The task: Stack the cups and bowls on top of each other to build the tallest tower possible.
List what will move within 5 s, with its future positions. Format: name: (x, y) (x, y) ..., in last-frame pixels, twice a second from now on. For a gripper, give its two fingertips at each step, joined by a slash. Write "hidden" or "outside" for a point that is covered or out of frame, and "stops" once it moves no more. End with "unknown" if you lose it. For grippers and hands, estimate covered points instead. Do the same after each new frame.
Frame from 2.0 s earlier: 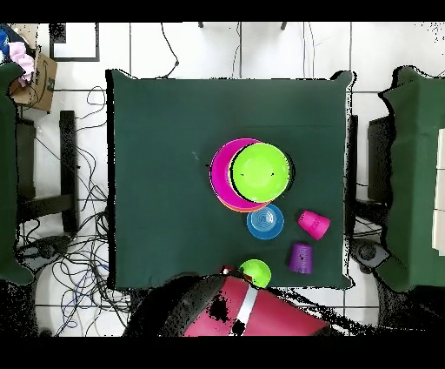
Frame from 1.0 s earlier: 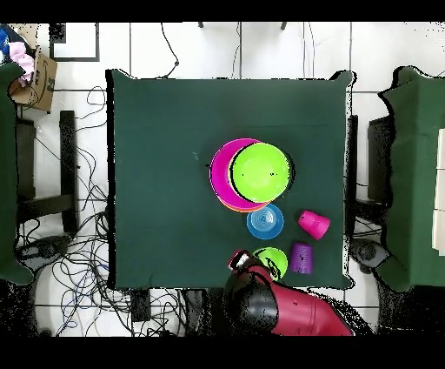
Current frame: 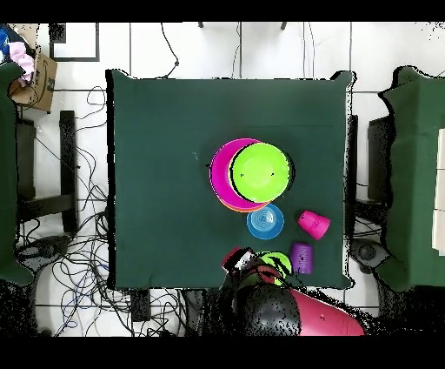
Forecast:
small green bowl: (273, 269) (282, 242) (279, 225) (275, 218) (270, 211) (265, 201) (265, 196) (266, 190) (268, 182) (266, 173) (261, 169)
gripper: (255, 257)/(255, 257) (262, 230)/(262, 230) (264, 212)/(264, 212) (260, 208)/(260, 208) (256, 201)/(256, 201) (252, 190)/(252, 190) (253, 183)/(253, 183) (255, 179)/(255, 179) (258, 168)/(258, 168) (253, 158)/(253, 158) (247, 154)/(247, 154)

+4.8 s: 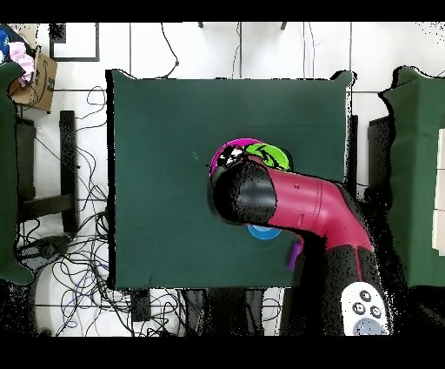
gripper: (250, 155)/(250, 155) (246, 157)/(246, 157) (253, 164)/(253, 164) (255, 170)/(255, 170) (250, 172)/(250, 172) (244, 171)/(244, 171) (247, 165)/(247, 165) (246, 159)/(260, 167) (251, 161)/(265, 169) (253, 158)/(267, 167) (259, 149)/(274, 158)

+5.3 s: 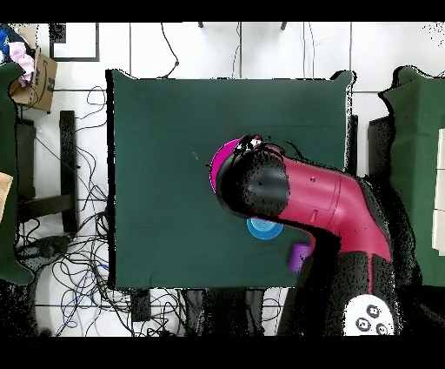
gripper: (264, 144)/(279, 153) (268, 139)/(283, 149) (270, 138)/(285, 149) (285, 140)/(300, 151) (310, 143)/(324, 156) (327, 144)/(339, 157) (328, 148)/(340, 160) (319, 152)/(331, 163) (314, 158)/(326, 168) (310, 164)/(322, 174) (303, 164)/(315, 173)

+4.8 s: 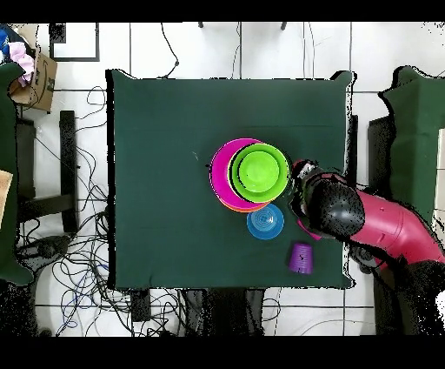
gripper: (305, 164)/(317, 173) (302, 164)/(313, 173) (300, 169)/(311, 178) (299, 172)/(310, 180) (302, 169)/(314, 177) (316, 169)/(328, 178) (319, 170)/(331, 179) (316, 173)/(328, 182) (308, 181)/(320, 188) (301, 189)/(314, 196) (304, 193)/(316, 200)

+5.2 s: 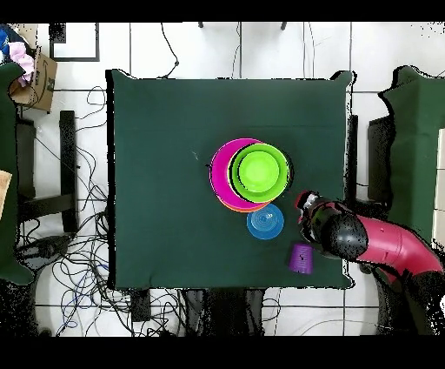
gripper: (308, 194)/(319, 202) (309, 196)/(321, 203) (302, 201)/(314, 208) (299, 205)/(310, 212) (305, 207)/(316, 213) (316, 209)/(327, 216) (317, 208)/(328, 216) (317, 210)/(329, 217) (314, 216)/(326, 222) (306, 222)/(318, 228) (309, 224)/(321, 230)

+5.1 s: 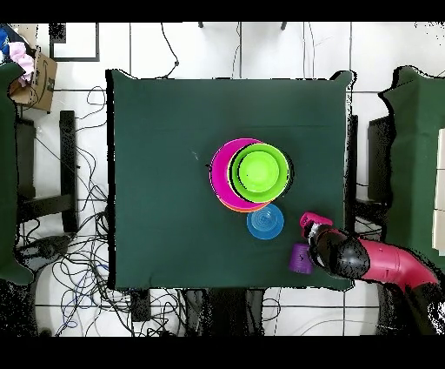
pink cup: (316, 226) (318, 228) (318, 228) (318, 228) (318, 228) (318, 227) (318, 226) (317, 227) (317, 226) (316, 219) (314, 215)
gripper: (310, 224)/(322, 230) (322, 228)/(333, 235) (335, 227)/(346, 234) (336, 227)/(348, 235) (324, 230)/(335, 237) (319, 233)/(330, 239) (319, 236)/(330, 243) (317, 241)/(327, 247) (322, 237)/(332, 244) (339, 229)/(350, 236) (345, 209)/(358, 215)

